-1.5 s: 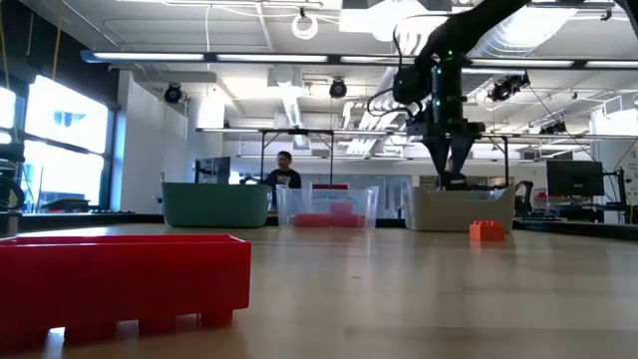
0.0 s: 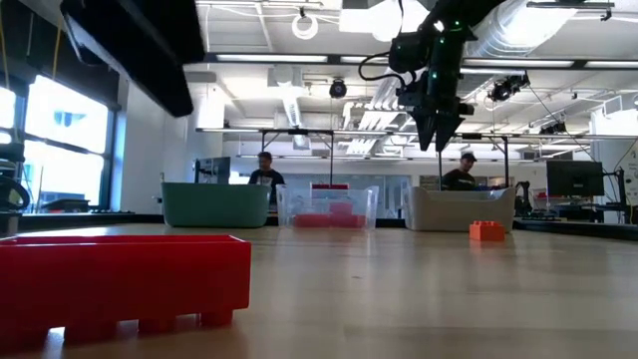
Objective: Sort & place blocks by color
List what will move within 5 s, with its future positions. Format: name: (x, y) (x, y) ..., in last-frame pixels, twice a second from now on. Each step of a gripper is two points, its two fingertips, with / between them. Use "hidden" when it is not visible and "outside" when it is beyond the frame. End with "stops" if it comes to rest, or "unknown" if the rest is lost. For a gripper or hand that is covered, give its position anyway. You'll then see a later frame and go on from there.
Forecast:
long red block: (120, 284) (120, 284) (120, 284) (120, 284) (116, 281) (169, 259) (272, 137) (303, 140) (313, 144) (304, 158) (312, 154)
robot's left gripper: (205, 134)/(220, 99) (197, 203)/(206, 175) (199, 255)/(210, 258) (208, 258)/(221, 268) (216, 318)/(241, 348) (247, 294)/(262, 302) (290, 159)/(299, 160) (320, 139)/(326, 141) (318, 145)/(323, 145) (304, 162)/(308, 162) (316, 151)/(321, 152)
robot's right gripper: (424, 151)/(438, 152) (426, 151)/(438, 152) (422, 149)/(434, 151) (421, 149)/(433, 151) (420, 149)/(432, 151) (419, 149)/(430, 151) (418, 148)/(429, 150) (411, 141)/(422, 149) (421, 134)/(436, 145) (441, 123)/(464, 131) (536, 74)/(570, 85)

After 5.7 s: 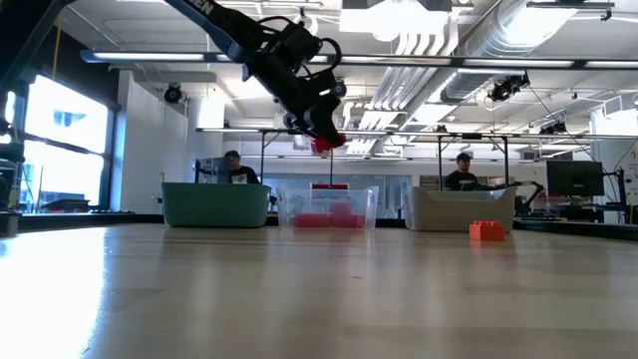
long red block: (328, 143) (325, 191) (317, 208) (311, 220) stops
robot's left gripper: (331, 141)/(337, 142) (326, 144)/(334, 145) (324, 147)/(334, 147) (328, 127)/(336, 124) (323, 108)/(331, 104) (320, 109)/(328, 106) (315, 110)/(324, 108) (319, 104)/(328, 102) stops
robot's right gripper: outside outside (525, 85)/(570, 87) (473, 119)/(505, 116) (461, 134)/(485, 131) (465, 142)/(485, 138) (497, 135)/(515, 128) (481, 142)/(509, 148) (458, 173)/(487, 179) (472, 211)/(503, 210) (477, 241)/(506, 237)

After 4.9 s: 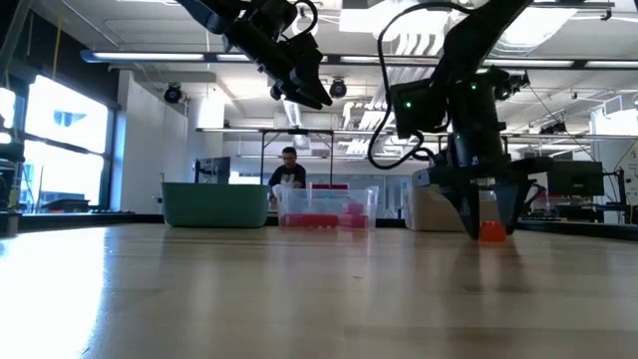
orange block: (490, 231) (447, 198) (404, 164) (366, 134) (353, 114) (344, 106) (336, 97) (329, 84) (328, 84) (319, 94) (283, 123)
robot's left gripper: (319, 104)/(328, 102) (318, 108)/(327, 104) (305, 126)/(315, 117) (314, 119)/(325, 100) (325, 114)/(338, 92) (325, 114)/(338, 92) (325, 109)/(338, 85) (322, 108)/(334, 81) (327, 100)/(333, 84) (327, 102)/(330, 95) (275, 145)/(279, 143)
robot's right gripper: (477, 240)/(508, 235) (477, 238)/(491, 237) (410, 191)/(423, 194) (362, 140)/(370, 142) (351, 119)/(356, 118) (343, 114)/(347, 113) (333, 105)/(338, 104) (324, 85)/(327, 84) (324, 85)/(328, 84) (325, 87)/(333, 87) (336, 94)/(351, 100)

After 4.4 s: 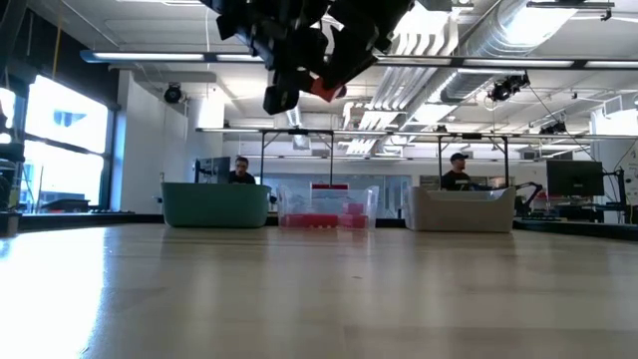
orange block: (326, 89) (290, 117) (255, 145) (240, 157) hidden hidden hidden hidden hidden hidden hidden
robot's left gripper: (327, 99)/(330, 91) (284, 142)/(287, 140) (242, 150)/(246, 151) (236, 150)/(243, 151) (257, 149)/(267, 145) (280, 141)/(291, 134) (288, 134)/(299, 124) (289, 133)/(300, 124) (290, 132)/(302, 124) (290, 134)/(301, 126) (284, 140)/(291, 136)
robot's right gripper: (324, 86)/(331, 86) (336, 94)/(351, 99) (355, 101)/(373, 111) (401, 95)/(422, 109) (530, 50)/(538, 78) outside outside outside outside outside outside

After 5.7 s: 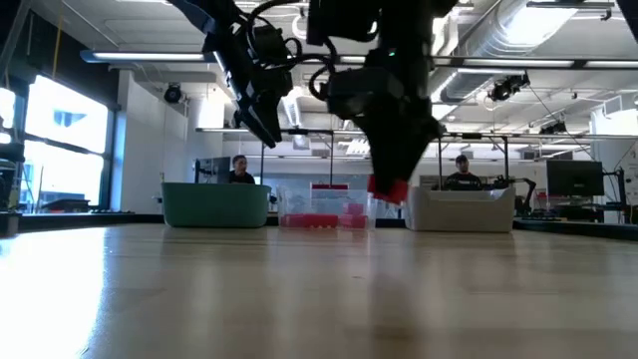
small red block: (387, 188) (331, 168) (338, 165) (346, 177) (352, 217) stops
robot's left gripper: (273, 144)/(278, 140) (265, 122)/(271, 117) (254, 94)/(261, 88) (223, 77)/(229, 69) (198, 74)/(203, 62) (166, 80)/(168, 66) (146, 61)/(148, 46) (165, 72)/(166, 56) (175, 110)/(177, 96) stops
robot's right gripper: (389, 193)/(396, 194) (327, 171)/(333, 173) (333, 163)/(338, 165) (332, 162)/(345, 166) (323, 155)/(340, 164) (308, 145)/(328, 159) (292, 137)/(314, 153) (284, 132)/(306, 150) (286, 105)/(306, 126) (345, 44)/(362, 58) (415, 58)/(428, 77)

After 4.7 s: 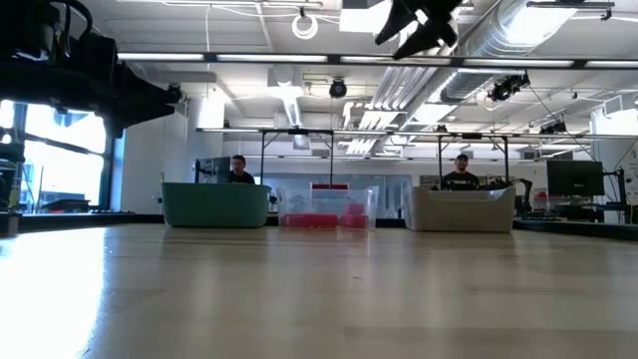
robot's right gripper: (373, 44)/(389, 58) (438, 74)/(448, 96) (470, 102)/(473, 123) (479, 109)/(480, 133) (477, 119)/(482, 142) stops

